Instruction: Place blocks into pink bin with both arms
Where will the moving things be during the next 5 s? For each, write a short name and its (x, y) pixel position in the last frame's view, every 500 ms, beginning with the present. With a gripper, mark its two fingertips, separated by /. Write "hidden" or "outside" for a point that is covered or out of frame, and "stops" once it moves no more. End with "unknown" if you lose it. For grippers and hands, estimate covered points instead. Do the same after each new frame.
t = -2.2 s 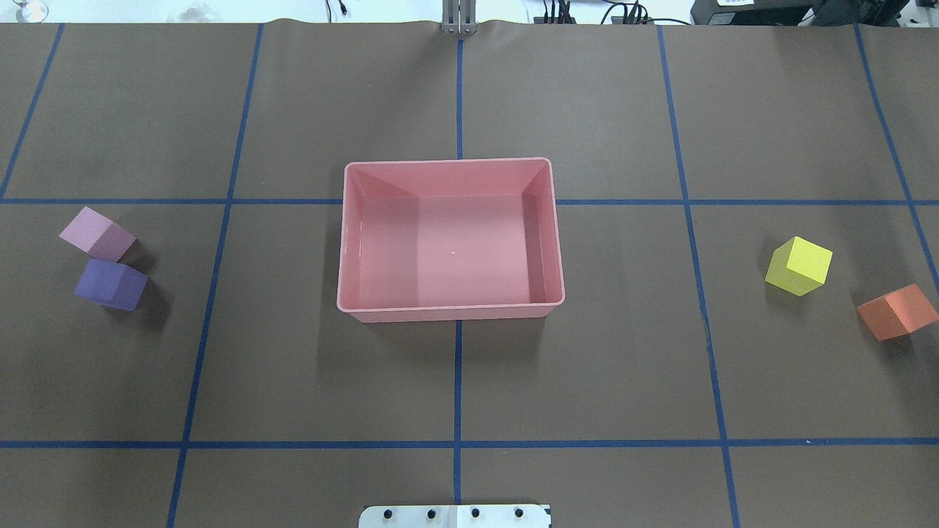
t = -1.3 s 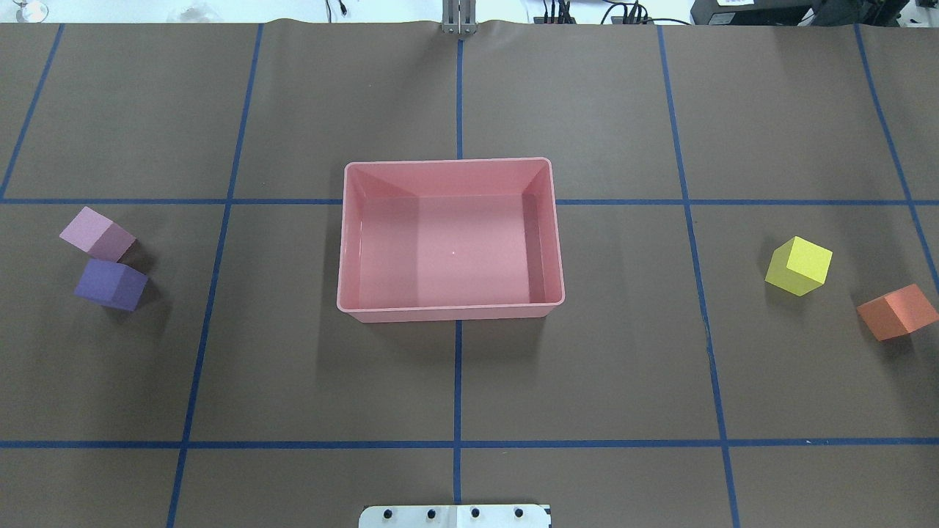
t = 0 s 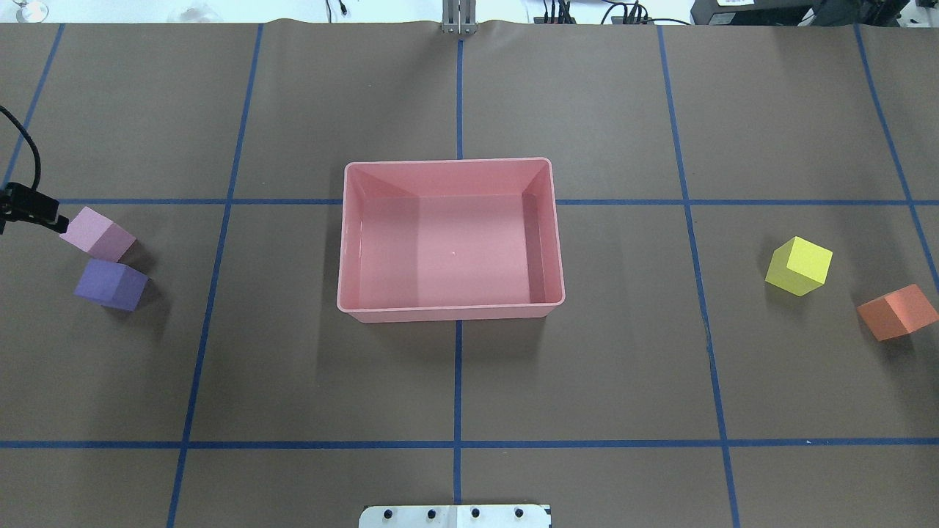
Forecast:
purple block: (111, 285) (111, 285) (111, 285) (111, 285) (111, 285) (100, 270) (89, 241) (139, 192) (233, 169) (340, 160) (437, 154)
robot's left gripper: (5, 227)/(64, 227) (49, 270)/(107, 269) (60, 280)/(117, 280) (70, 286)/(127, 287) (87, 292)/(132, 293) (80, 286)/(117, 285) (66, 253)/(102, 248) (113, 208)/(148, 201) (222, 158)/(258, 141) (357, 160)/(392, 138) (435, 165)/(469, 142)
robot's right gripper: outside outside outside outside outside outside outside (926, 167)/outside (831, 198)/(882, 207) (812, 226)/(864, 233) (794, 250)/(845, 255)

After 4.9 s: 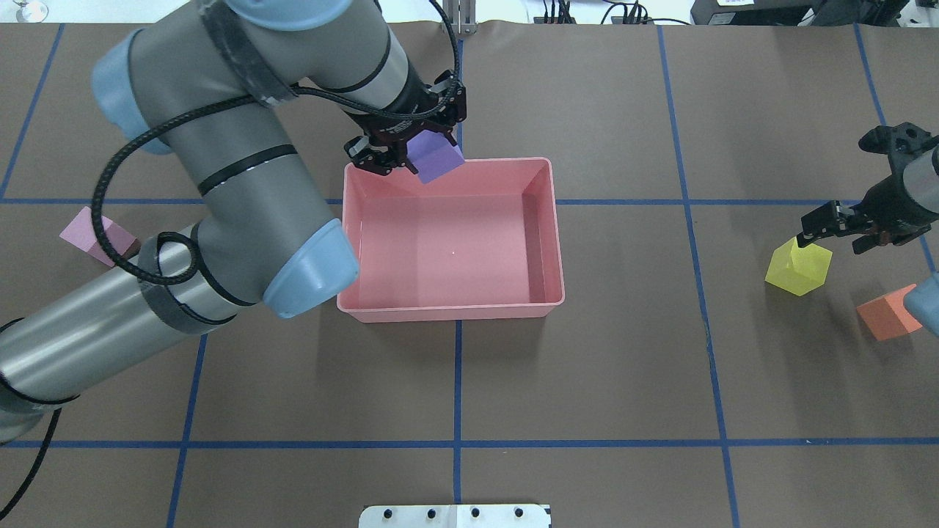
purple block: (431, 153) (467, 160) (473, 170) (478, 175) (483, 178) (492, 216) (499, 260) stops
yellow block: (798, 265) (798, 265) (800, 269) (804, 271) (818, 257) (846, 217) (845, 175) (808, 129) (619, 151) (510, 214) (465, 240)
robot's left gripper: (427, 165)/(460, 142) (453, 173)/(486, 149) (456, 183)/(488, 161) (459, 186)/(492, 164) (464, 186)/(497, 164) (466, 200)/(505, 176) (448, 195)/(508, 162) (310, 143)/(375, 127) (135, 111)/(200, 110) (53, 141)/(113, 151) (46, 166)/(95, 184)
robot's right gripper: (796, 247)/(848, 252) (784, 263)/(835, 266) (774, 273)/(825, 276) (775, 275)/(820, 277) (788, 259)/(828, 263) (823, 209)/(860, 221) (828, 170)/(863, 185) (744, 109)/(785, 127) (590, 141)/(639, 155) (482, 213)/(533, 220) (433, 242)/(482, 248)

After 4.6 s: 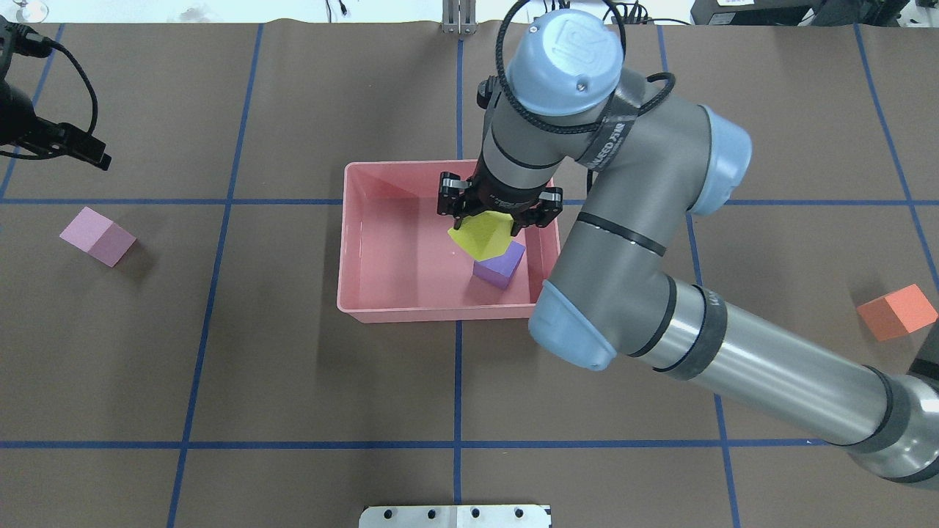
yellow block: (483, 232) (459, 243) (445, 246) (440, 245) (436, 249) (432, 253) (426, 258) (416, 269) (411, 285) stops
pink block: (97, 236) (97, 236) (97, 236) (97, 236) (97, 236) (97, 236) (96, 236) (95, 234) (82, 217) (59, 167) (86, 101)
robot's left gripper: (50, 150)/(106, 164) (44, 169)/(92, 187) (35, 187)/(83, 205) (66, 211)/(114, 226) (72, 221)/(119, 238) (64, 225)/(110, 244) (60, 222)/(108, 240) (65, 222)/(108, 238) (73, 217)/(100, 226) (23, 160)/(52, 164) (56, 88)/(88, 78)
robot's right gripper: (460, 224)/(510, 230) (432, 244)/(481, 249) (421, 235)/(469, 240) (417, 235)/(465, 240) (415, 239)/(462, 245) (411, 245)/(458, 250) (407, 250)/(454, 255) (389, 249)/(448, 261) (382, 235)/(443, 249) (455, 181)/(519, 197) (615, 147)/(680, 148)

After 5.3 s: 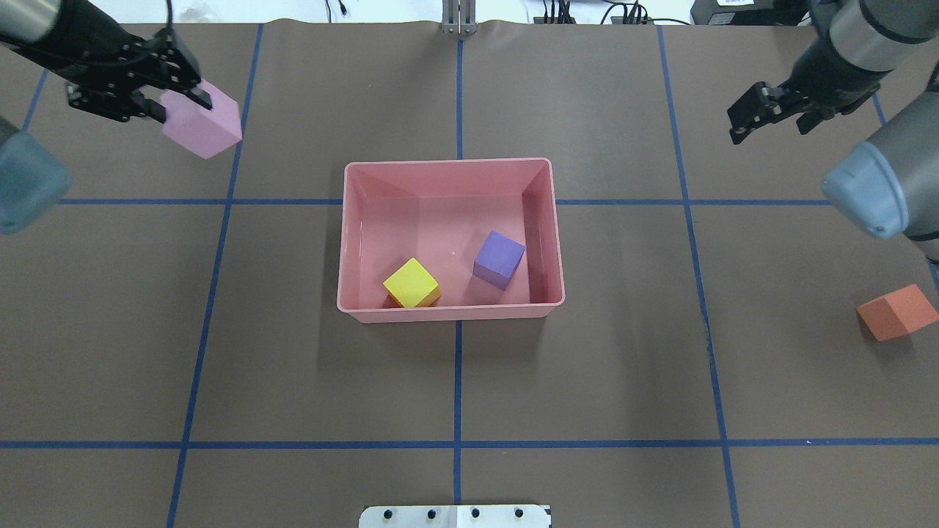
pink block: (200, 120) (356, 180) (389, 190) (404, 192) (405, 193) (410, 204) (428, 242) stops
orange block: (896, 312) (896, 312) (896, 312) (896, 312) (896, 312) (898, 311) (901, 296) (888, 212) (742, 149) (638, 172) (542, 211)
robot's left gripper: (185, 123)/(217, 107) (346, 186)/(378, 171) (378, 194)/(409, 180) (385, 191)/(416, 177) (386, 191)/(417, 177) (377, 191)/(426, 172) (369, 185)/(429, 166) (298, 177)/(359, 169) (199, 163)/(260, 169) (164, 153)/(225, 160) (140, 143)/(202, 151)
robot's right gripper: (734, 140)/(796, 130) (855, 174)/(911, 157) (890, 232)/(938, 213) (883, 288)/(928, 267) (882, 316)/(925, 294) (885, 320)/(925, 299) (896, 299)/(925, 284) (883, 211)/(912, 205) (741, 129)/(774, 132) (534, 184)/(568, 196) (490, 217)/(523, 229)

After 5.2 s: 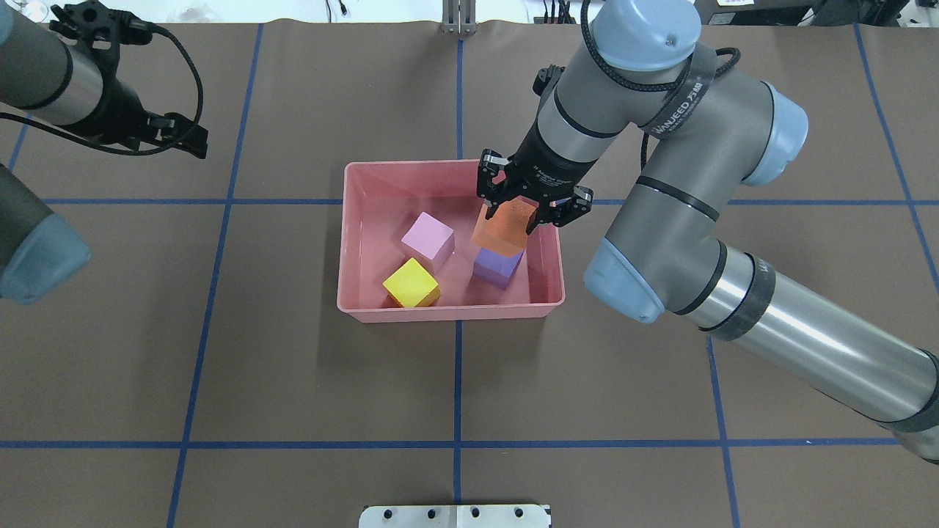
orange block: (503, 227) (480, 222) stops
robot's left gripper: (114, 143)/(176, 152) (24, 150)/(88, 156) outside outside outside outside outside outside outside outside outside
robot's right gripper: (477, 206)/(526, 224) (549, 141)/(611, 163) (764, 127)/(825, 126) outside outside outside outside outside outside stops

